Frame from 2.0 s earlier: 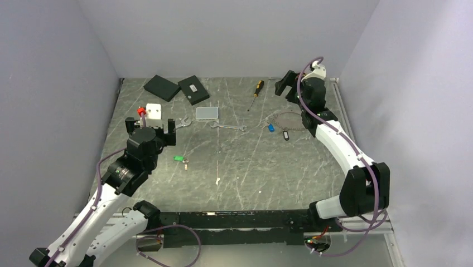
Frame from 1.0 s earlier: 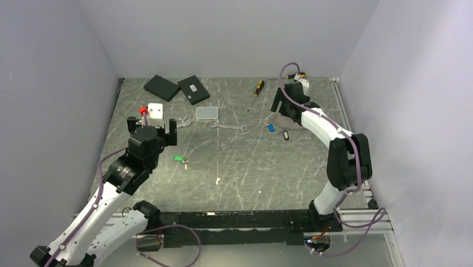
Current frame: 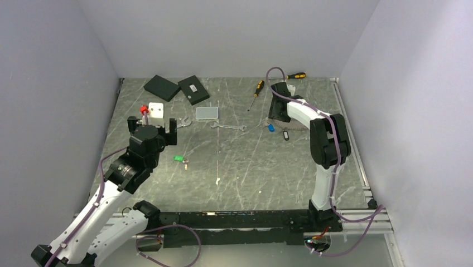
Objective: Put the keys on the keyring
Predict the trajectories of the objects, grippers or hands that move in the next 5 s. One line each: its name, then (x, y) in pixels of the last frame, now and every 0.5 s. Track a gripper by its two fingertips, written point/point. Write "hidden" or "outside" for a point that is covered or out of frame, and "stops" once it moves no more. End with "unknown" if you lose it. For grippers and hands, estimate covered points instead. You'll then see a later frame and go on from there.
large metal keyring with tagged keys: (287, 122) (287, 122) (287, 122) (287, 122) (287, 122) (287, 122) (287, 122) (286, 122) (282, 121) (251, 129) (224, 141)
robot's left gripper: (144, 125)/(170, 126) (145, 125)/(171, 126) (145, 125)/(170, 126) (145, 125)/(170, 126) (146, 125)/(172, 127) (147, 125)/(173, 127) (147, 125)/(172, 127) (149, 125)/(173, 127) (175, 123)/(196, 132) (205, 134)/(214, 147) (215, 143)/(219, 156)
robot's right gripper: (274, 118)/(283, 120) (277, 120)/(282, 121) (278, 121)/(280, 122) (279, 126)/(289, 128) (291, 130)/(299, 134) (291, 127)/(297, 131) (293, 128)/(295, 129) (294, 124)/(294, 125) (289, 107)/(289, 107) (254, 114)/(254, 114) (231, 123)/(231, 123)

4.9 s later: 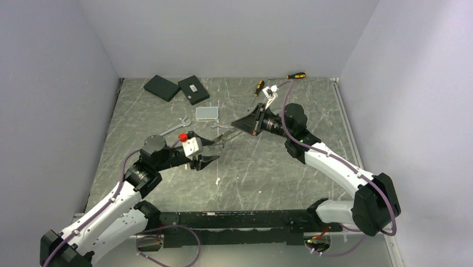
large metal keyring with tagged keys: (224, 139) (222, 151) (230, 156) (230, 156) (225, 155) (224, 156) (225, 160) (225, 167) (223, 170) stops
robot's left gripper: (214, 142)/(219, 156) (216, 147)/(219, 159) (220, 145)/(222, 152) (222, 143)/(224, 148) (224, 146)/(225, 149) (225, 147)/(225, 147) (221, 149)/(221, 149) (220, 155)/(220, 155) (220, 162)/(220, 162) stops
robot's right gripper: (232, 123)/(232, 123) (230, 135)/(230, 135) (229, 141)/(229, 141) (226, 144)/(226, 143) (225, 143)/(225, 143) (224, 142)/(224, 142) (226, 148)/(228, 136) (229, 152)/(231, 141) (225, 162)/(226, 152) (223, 163)/(224, 157) (221, 161)/(221, 161)

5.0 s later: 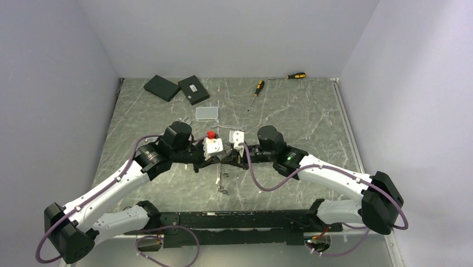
robot's left gripper: (220, 162)/(220, 162) (215, 153)/(218, 165) (216, 153)/(217, 159) (220, 156)/(220, 160) (220, 155)/(221, 159) (221, 155)/(221, 159) (221, 157)/(221, 160) (221, 160)/(221, 160) (216, 159)/(216, 159) (214, 161)/(214, 161) (215, 165)/(215, 165)
robot's right gripper: (221, 161)/(221, 161) (222, 156)/(222, 156) (222, 154)/(222, 154) (221, 155)/(221, 155) (221, 156)/(221, 155) (221, 156)/(221, 156) (221, 157)/(221, 157) (221, 158)/(221, 158) (222, 163)/(223, 150) (227, 164)/(230, 151) (228, 162)/(231, 149)

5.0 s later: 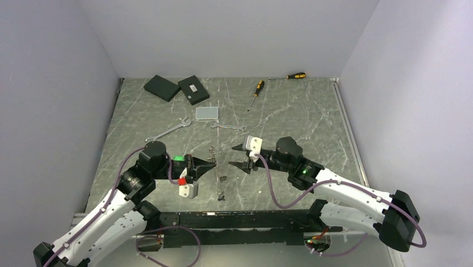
large metal keyring with tagged keys: (217, 172) (217, 166) (194, 145) (167, 132) (148, 127) (144, 126) (143, 126) (143, 125) (144, 125) (146, 125) (155, 126)
key with green tag: (181, 160) hidden (181, 160) (181, 160) (181, 160) (181, 160) (181, 160) (180, 160) (180, 160) (182, 161) (191, 157)
robot's left gripper: (215, 166)/(215, 166) (216, 163)/(216, 163) (197, 136)/(197, 136) (166, 121)/(166, 121) (140, 118)/(140, 118) (138, 117)/(138, 117) (141, 117)/(141, 117) (141, 117)/(141, 117) (142, 116)/(142, 116) (144, 117)/(144, 117) (153, 117)/(153, 117)
robot's right gripper: (228, 162)/(231, 149) (228, 159)/(232, 146) (224, 160)/(227, 148) (203, 148)/(207, 141) (186, 149)/(189, 144) (183, 158)/(185, 156) (183, 159)/(185, 157) (182, 159)/(187, 155) (182, 160)/(185, 157) (183, 159)/(183, 159) (191, 158)/(191, 158)

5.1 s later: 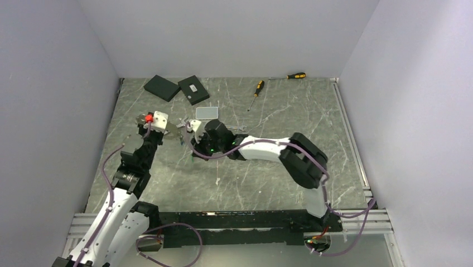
large metal keyring with tagged keys: (157, 126) (187, 133) (202, 139) (210, 145) (217, 150) stops
key with green tag: (194, 156) (222, 147) (233, 142) (235, 141) (230, 144) (225, 148) (222, 150) stops
robot's left gripper: (157, 118)/(157, 118) (185, 128)/(185, 128) (201, 133)/(201, 133) (209, 136)/(209, 136) (215, 142)/(215, 142) (219, 148)/(219, 148) (218, 149)/(218, 149) (216, 143)/(216, 143) stops
robot's right gripper: (193, 154)/(193, 154) (223, 147)/(223, 147) (234, 133)/(235, 133) (237, 132)/(237, 132) (231, 138)/(231, 138) (223, 144)/(223, 144) (222, 145)/(222, 145) (222, 147)/(222, 147) (220, 143)/(220, 143) stops

